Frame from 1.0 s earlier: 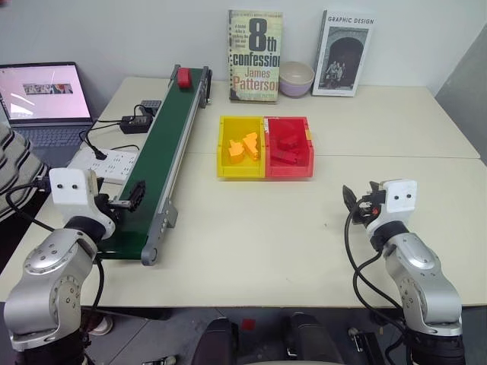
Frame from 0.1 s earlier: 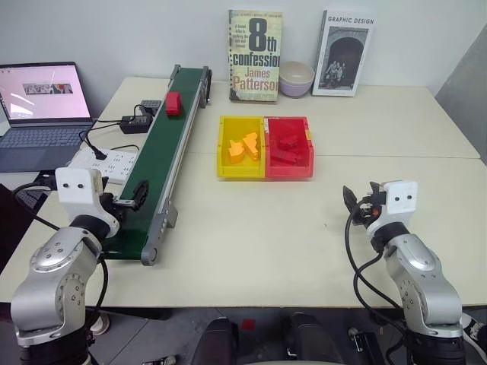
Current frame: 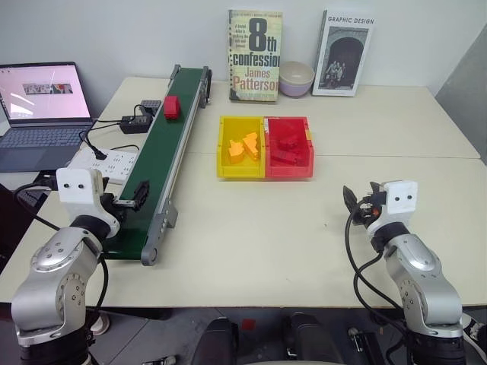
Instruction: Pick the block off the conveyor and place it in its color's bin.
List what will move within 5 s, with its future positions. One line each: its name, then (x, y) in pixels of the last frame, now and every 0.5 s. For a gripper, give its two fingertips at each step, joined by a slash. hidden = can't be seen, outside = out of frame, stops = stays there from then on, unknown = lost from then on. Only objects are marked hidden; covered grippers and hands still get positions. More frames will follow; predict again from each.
red block: (171, 107) (165, 125) (156, 145) (147, 165) (136, 184) (129, 192) (149, 136) (232, 125) (283, 127) (287, 132) (286, 133)
left gripper: (148, 181)/(107, 177) (152, 181)/(112, 178) (154, 181)/(115, 177) (156, 182)/(120, 179) (151, 184)/(122, 182) (146, 184)/(120, 183) (171, 136)/(149, 126) (252, 129)/(232, 116) (298, 131)/(280, 118) (304, 132)/(285, 119) (299, 131)/(276, 117)
right gripper: (344, 186)/(371, 181) (345, 184)/(372, 180) (345, 184)/(372, 180) (346, 186)/(373, 182) (346, 186)/(373, 182) (346, 186)/(374, 182) (346, 174)/(374, 170) (329, 169)/(356, 160) (343, 182)/(372, 177) (347, 181)/(376, 177) (348, 182)/(377, 177)

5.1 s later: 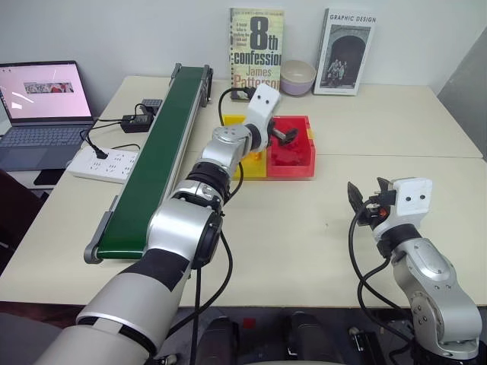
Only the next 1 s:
left gripper: (297, 130)/(272, 116) (237, 139)/(205, 126) (180, 151)/(142, 140)
right gripper: (348, 182)/(377, 177) (344, 182)/(372, 177) (341, 182)/(368, 177)

